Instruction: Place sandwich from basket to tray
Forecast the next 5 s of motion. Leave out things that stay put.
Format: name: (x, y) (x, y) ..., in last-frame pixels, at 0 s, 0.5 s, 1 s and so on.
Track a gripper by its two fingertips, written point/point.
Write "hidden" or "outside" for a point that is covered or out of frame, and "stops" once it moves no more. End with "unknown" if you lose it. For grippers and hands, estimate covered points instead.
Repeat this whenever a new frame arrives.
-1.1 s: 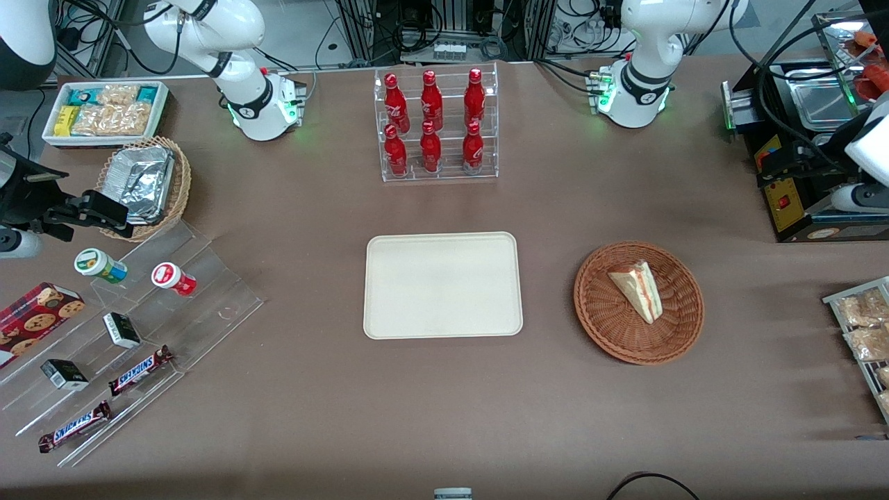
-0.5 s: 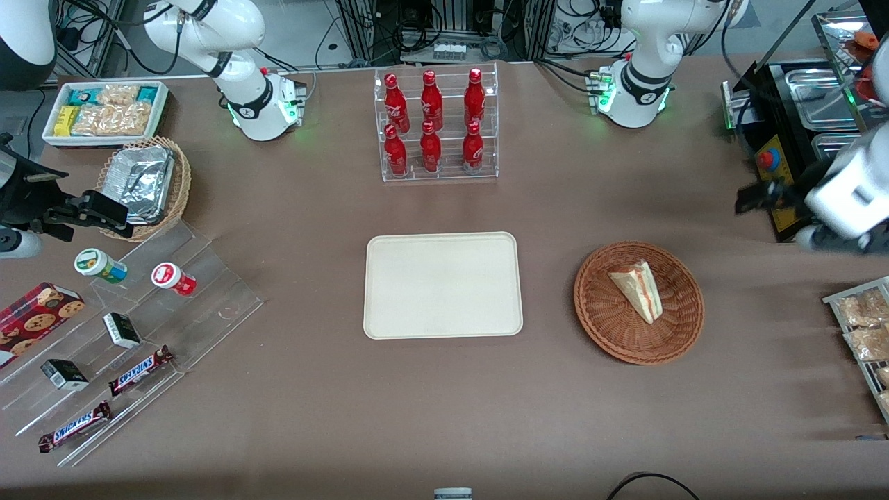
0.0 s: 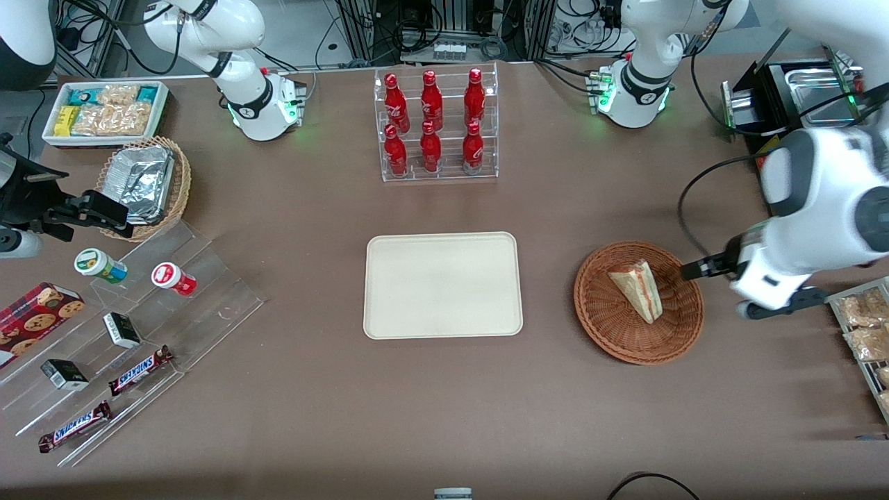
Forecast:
wrapped triangular sandwich: (638, 290) (638, 290) (638, 290) (642, 288) (649, 285) (620, 283) (552, 283) (484, 282) (443, 282) stops
gripper: (686, 274)/(730, 263) (635, 295)/(668, 276) (625, 294)/(656, 275) (630, 287)/(644, 278) (640, 285)/(647, 280) (625, 262)/(631, 260) (520, 253)/(526, 251) (458, 259)/(464, 258) (434, 268)/(440, 267) (429, 272)/(453, 269) (464, 279)/(505, 266)

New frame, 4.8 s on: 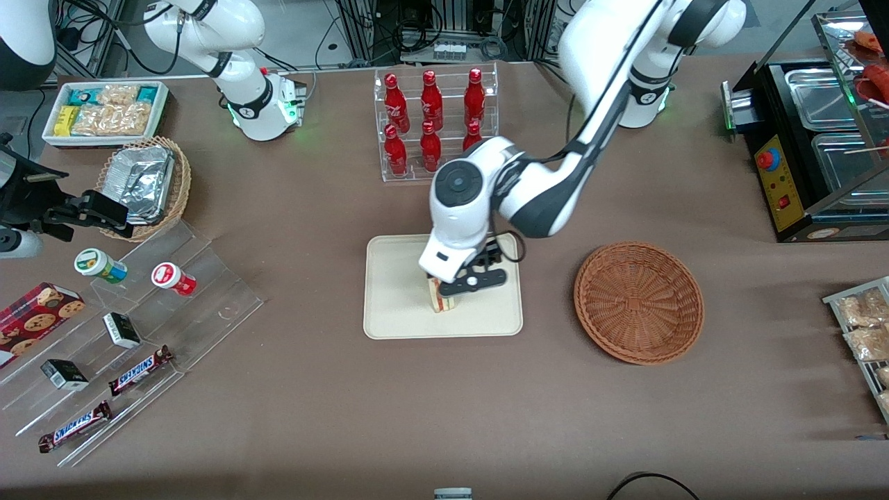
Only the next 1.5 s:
gripper: (443, 278)/(483, 269) (505, 283)/(547, 266) (610, 266)/(659, 253) (687, 245)/(740, 240)

